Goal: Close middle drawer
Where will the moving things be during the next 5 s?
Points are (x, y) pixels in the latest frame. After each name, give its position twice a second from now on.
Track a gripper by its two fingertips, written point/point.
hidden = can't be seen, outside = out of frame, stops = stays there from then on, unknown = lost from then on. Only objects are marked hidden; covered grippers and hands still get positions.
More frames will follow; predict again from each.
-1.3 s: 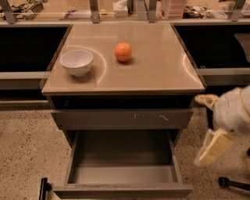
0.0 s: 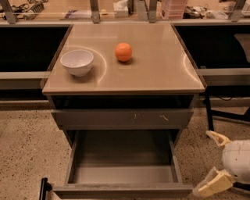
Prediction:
grey drawer: (123, 164) (123, 164) (123, 164) (123, 164) (123, 164) (123, 164) (123, 164) (123, 164) (123, 164) (123, 161) (123, 157)
robot gripper: (207, 133)/(195, 193) (200, 141)/(191, 178) (196, 150)/(192, 165) (192, 158)/(191, 162) (186, 169)/(186, 172) (182, 175)/(182, 179) (182, 178)/(182, 182) (180, 182)/(179, 186) (177, 186)/(176, 190) (176, 187)/(175, 190) (173, 183)/(172, 186)

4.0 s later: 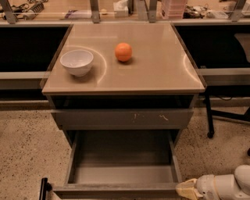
grey drawer: (123, 164) (123, 161) (123, 157) (123, 151) (123, 146) (123, 141) (123, 137) (123, 134) (123, 131) stops
robot gripper: (177, 186)/(176, 190) (176, 187)/(175, 190) (173, 183)/(172, 186) (169, 176)/(168, 179) (164, 169)/(164, 171) (162, 162)/(162, 165) (159, 155)/(159, 158) (157, 150)/(157, 152) (156, 146)/(157, 148) (157, 145)/(157, 147) (158, 146)/(159, 149)

